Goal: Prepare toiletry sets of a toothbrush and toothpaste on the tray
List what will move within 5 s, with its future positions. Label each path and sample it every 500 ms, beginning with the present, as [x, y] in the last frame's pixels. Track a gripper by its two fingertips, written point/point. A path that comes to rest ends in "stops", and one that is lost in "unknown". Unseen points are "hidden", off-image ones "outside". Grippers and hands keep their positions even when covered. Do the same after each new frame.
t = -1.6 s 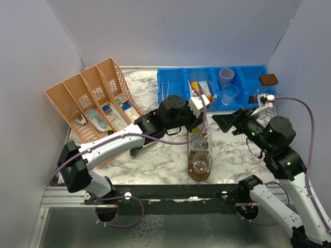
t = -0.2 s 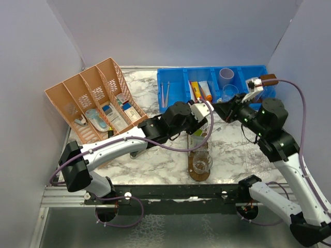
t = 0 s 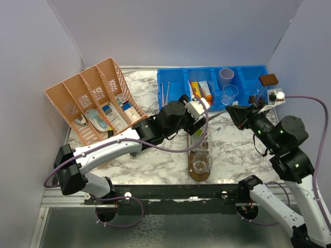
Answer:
grey toothbrush: [219, 113] [217, 125] [216, 137] [214, 138] [213, 139] [211, 142] [199, 150] [172, 165] [161, 169] stops
robot's left gripper: [190, 107]/[201, 121] [173, 97]/[190, 110] [172, 95]/[189, 107] [172, 94]/[189, 107] [172, 94]/[189, 107] [171, 94]/[188, 106] [171, 94]/[188, 106] [171, 94]/[188, 106] [155, 129]/[167, 135] [161, 163]/[169, 172] [164, 164]/[169, 170]
robot's right gripper: [227, 105]/[229, 105] [228, 124]/[230, 124] [224, 129]/[226, 128] [223, 130]/[224, 129] [219, 133]/[221, 133] [217, 133]/[218, 133] [214, 134]/[222, 134] [220, 130]/[233, 131] [221, 128]/[234, 127] [224, 127]/[238, 124] [227, 129]/[241, 125]

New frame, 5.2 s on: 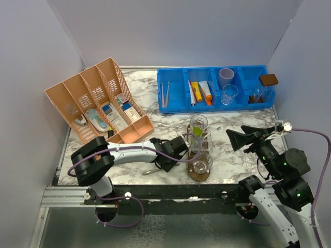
grey toothbrush: [161, 169] [156, 175] [158, 157] [172, 142] [184, 139] [187, 140] [189, 140] [197, 144] [212, 153] [214, 153] [211, 145]
robot's left gripper: [165, 165]/[168, 169] [162, 166]/[163, 167] [163, 148]/[164, 148] [180, 128]/[180, 129] [190, 137]/[191, 138] [190, 140]/[190, 141] [191, 141]/[191, 142] [186, 134]/[188, 145] [173, 118]/[178, 131] [168, 115]/[175, 127] [168, 114]/[175, 126]
robot's right gripper: [228, 129]/[242, 125] [228, 129]/[242, 125] [218, 125]/[231, 122] [199, 136]/[206, 122] [199, 144]/[199, 128] [196, 139]/[195, 132] [196, 141]/[195, 134] [201, 142]/[200, 140] [221, 155]/[222, 153] [227, 154]/[228, 152] [221, 142]/[222, 140]

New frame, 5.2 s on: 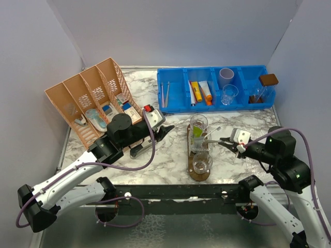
grey toothbrush: [211, 142] [209, 145] [208, 145] [207, 145] [206, 145] [206, 145] [205, 145] stops
robot's left gripper: [167, 114]/[175, 126] [167, 114]/[174, 126] [167, 114]/[174, 126] [167, 114]/[174, 126] [167, 114]/[174, 126] [167, 114]/[174, 126] [166, 114]/[174, 126] [166, 114]/[174, 126] [166, 114]/[174, 126] [157, 95]/[171, 103] [153, 78]/[173, 84]
robot's right gripper: [219, 141]/[219, 139] [214, 144]/[214, 142] [210, 145]/[211, 143] [210, 144]/[210, 142] [209, 144]/[210, 142] [209, 144]/[209, 142] [208, 145]/[209, 142] [207, 150]/[210, 139] [215, 144]/[221, 130] [228, 106]/[250, 98] [228, 91]/[251, 92]

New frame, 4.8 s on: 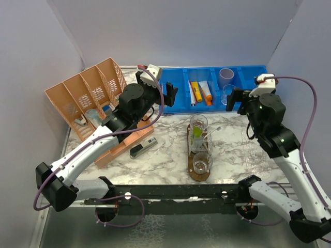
clear holder with wooden ends: [263, 89] [263, 89] [263, 89] [263, 89] [263, 89] [262, 89] [263, 87] [273, 75] [251, 108] [233, 130] [225, 136]
robot's left gripper: [158, 80]/[177, 87] [151, 85]/[169, 91] [155, 86]/[174, 94] [157, 86]/[176, 95] [157, 86]/[175, 95] [156, 86]/[175, 95] [156, 85]/[175, 95] [156, 86]/[175, 95] [157, 86]/[175, 95] [158, 87]/[176, 97] [160, 89]/[177, 98]
robot's right gripper: [229, 95]/[252, 95] [242, 85]/[264, 89] [253, 99]/[270, 106] [258, 94]/[270, 97] [257, 92]/[265, 92] [256, 89]/[260, 89] [259, 87]/[260, 87] [277, 68]/[278, 68] [257, 102]/[258, 102] [232, 126]/[233, 127] [222, 132]/[223, 132]

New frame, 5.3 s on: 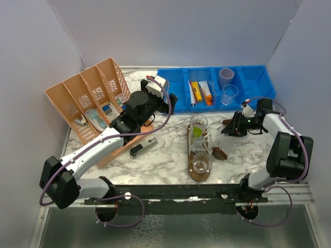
clear holder with wooden ends: [224, 138] [224, 139] [229, 142] [236, 145] [232, 144] [228, 143] stops
robot's right gripper: [222, 132]/[225, 134] [225, 131]/[230, 134] [229, 134]/[236, 138] [232, 138]/[236, 141] [228, 132]/[229, 132] [223, 133]/[224, 135] [227, 129]/[234, 136] [248, 119]/[262, 131] [253, 130]/[263, 145] [247, 124]/[254, 139] [245, 124]/[252, 138]

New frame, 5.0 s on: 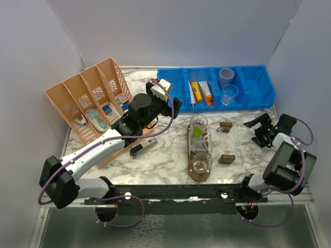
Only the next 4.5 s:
clear textured tray: [250, 148] [248, 147] [247, 148] [246, 148] [245, 148] stops
robot's right gripper: [245, 124]/[252, 138] [243, 122]/[249, 136] [251, 124]/[258, 140] [251, 136]/[258, 153] [249, 136]/[256, 152] [248, 136]/[256, 153] [255, 126]/[265, 141] [247, 118]/[258, 132] [231, 105]/[244, 111] [222, 92]/[235, 95]

